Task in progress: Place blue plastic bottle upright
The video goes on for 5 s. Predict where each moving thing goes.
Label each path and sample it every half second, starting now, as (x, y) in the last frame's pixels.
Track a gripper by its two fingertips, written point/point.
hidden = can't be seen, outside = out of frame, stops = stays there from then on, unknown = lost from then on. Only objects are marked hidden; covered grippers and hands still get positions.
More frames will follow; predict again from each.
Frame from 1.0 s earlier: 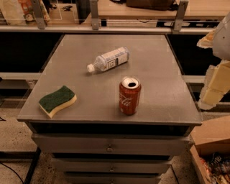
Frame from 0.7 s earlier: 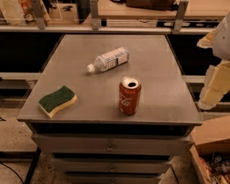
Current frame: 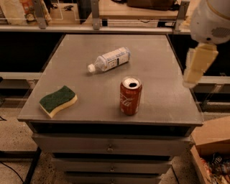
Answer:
clear plastic bottle with white cap: (110, 60) (110, 60) (110, 60) (110, 60) (110, 60) (110, 60) (110, 60) (110, 60) (110, 60) (109, 56) (109, 47)
robot gripper with yellow fingers: (188, 86)/(180, 28) (167, 64)/(151, 14) (145, 54)/(125, 9) (132, 58)/(109, 20) (124, 65)/(100, 31) (119, 70)/(96, 39) (116, 74)/(93, 47) (114, 75)/(96, 51) (111, 72)/(100, 56) (108, 68)/(100, 52) (107, 58)/(101, 42)

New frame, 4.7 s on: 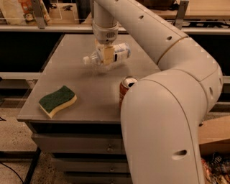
clear plastic bottle with white cap: (108, 55) (109, 44) (110, 39) (110, 37) (110, 35) (111, 33) (111, 30) (113, 30) (116, 34) (116, 39) (116, 41)
robot gripper with yellow fingers: (107, 67)/(100, 50) (106, 54)/(101, 38) (105, 47)/(102, 33) (104, 44)/(103, 30) (103, 40)/(103, 27) (103, 38)/(104, 25) (104, 35)/(106, 23) (105, 35)/(108, 23) (109, 39)/(112, 28) (109, 42)/(113, 32) (110, 44)/(114, 34)

